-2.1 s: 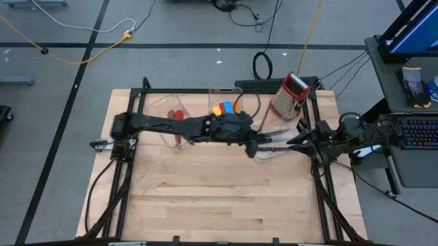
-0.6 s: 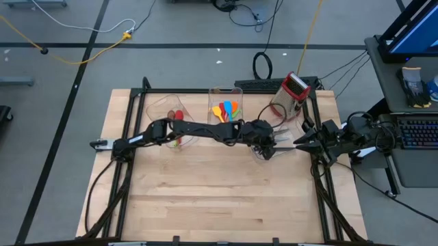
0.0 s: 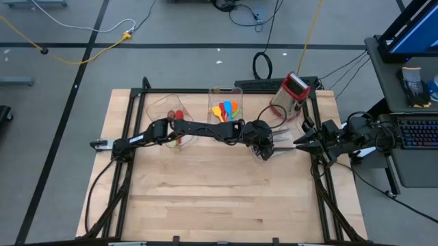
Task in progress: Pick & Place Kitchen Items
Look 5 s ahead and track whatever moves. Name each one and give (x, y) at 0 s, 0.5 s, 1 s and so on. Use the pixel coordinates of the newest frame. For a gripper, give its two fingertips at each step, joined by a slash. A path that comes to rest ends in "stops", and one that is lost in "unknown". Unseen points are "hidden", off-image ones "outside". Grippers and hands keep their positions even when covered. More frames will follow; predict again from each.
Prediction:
robot's left gripper: (272, 142)/(274, 145) (271, 144)/(272, 147) (271, 143)/(272, 146) (270, 142)/(273, 146) (272, 136)/(276, 143) (269, 119)/(273, 127) (249, 120)/(253, 128) (240, 125)/(244, 133) (213, 127)/(217, 134) (182, 124)/(185, 131) (166, 125)/(167, 132)

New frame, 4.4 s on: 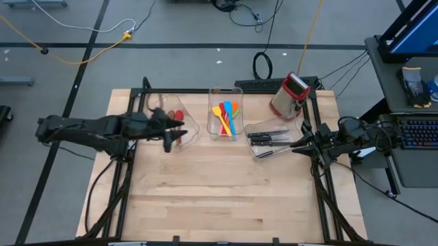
robot's left gripper: (187, 124)/(190, 131) (168, 124)/(169, 132) (163, 128)/(164, 136) (168, 131)/(169, 139) stops
robot's right gripper: (292, 150)/(290, 147) (292, 150)/(290, 147) (293, 153)/(291, 150) (283, 160)/(281, 157) (286, 168)/(283, 165) (279, 167)/(278, 164) stops

